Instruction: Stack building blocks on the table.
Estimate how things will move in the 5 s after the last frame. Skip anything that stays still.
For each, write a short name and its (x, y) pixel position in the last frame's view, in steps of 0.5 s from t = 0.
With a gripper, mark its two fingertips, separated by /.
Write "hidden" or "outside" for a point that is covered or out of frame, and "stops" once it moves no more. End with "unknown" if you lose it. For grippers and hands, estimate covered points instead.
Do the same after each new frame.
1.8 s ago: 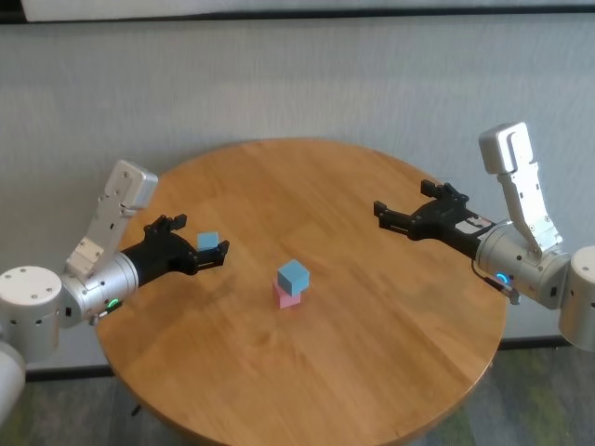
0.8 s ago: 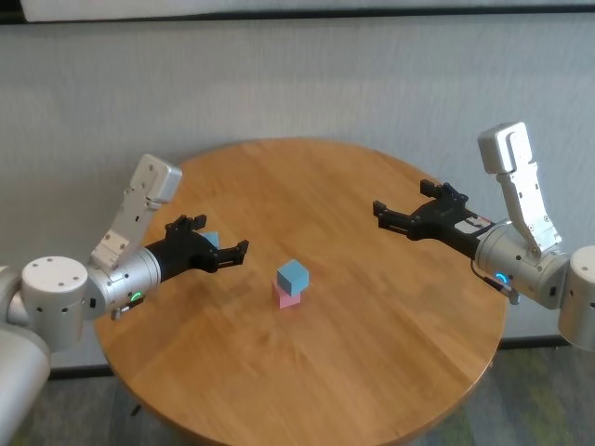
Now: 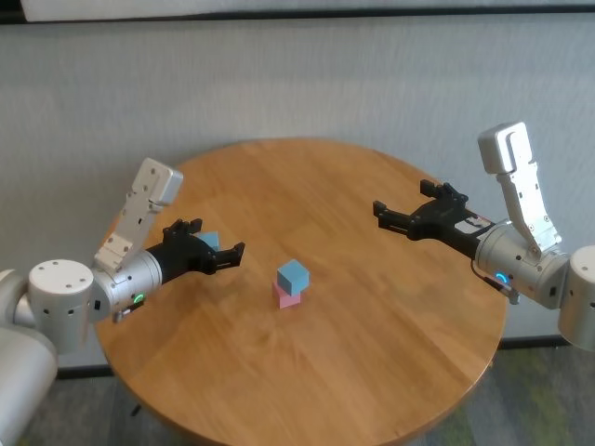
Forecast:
light blue cube: (208, 246) (208, 246) (208, 246) (208, 246) (209, 246) (209, 246) (209, 246) (211, 247) (211, 248) (205, 242) (212, 231)
robot's left gripper: (196, 225)/(237, 247) (193, 232)/(234, 253) (191, 236)/(231, 257) (191, 239)/(231, 259) (192, 240)/(231, 259) (191, 239)/(231, 258) (192, 239)/(229, 258) (196, 241)/(224, 256) (197, 243)/(219, 254) (193, 233)/(214, 245) (194, 214)/(216, 228)

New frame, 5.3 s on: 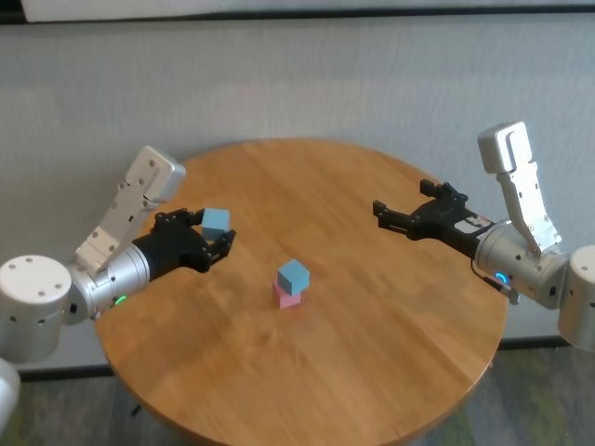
light blue cube: (216, 224) (243, 236) (271, 248) (298, 260) (304, 266) (305, 268) (303, 269) (300, 266) (298, 265) stops
robot's left gripper: (206, 213)/(229, 230) (242, 223)/(264, 243) (268, 239)/(290, 260) (286, 249)/(307, 270) (296, 254)/(316, 275) (296, 257)/(316, 277) (295, 258)/(315, 277) (293, 256)/(313, 275) (290, 254)/(311, 273) stops

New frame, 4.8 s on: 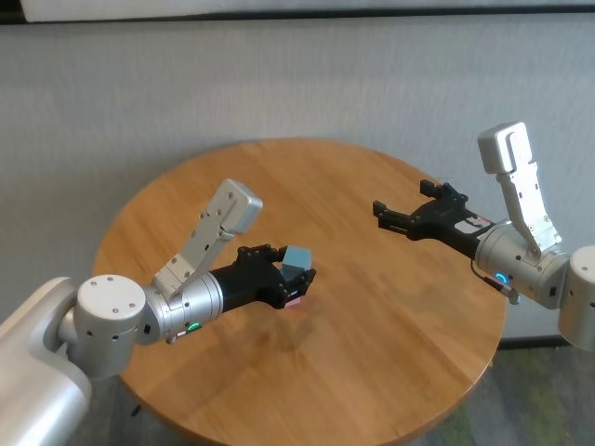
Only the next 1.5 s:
robot's left gripper: (288, 253)/(309, 271) (285, 250)/(309, 271) (279, 239)/(314, 269) (255, 205)/(295, 239)

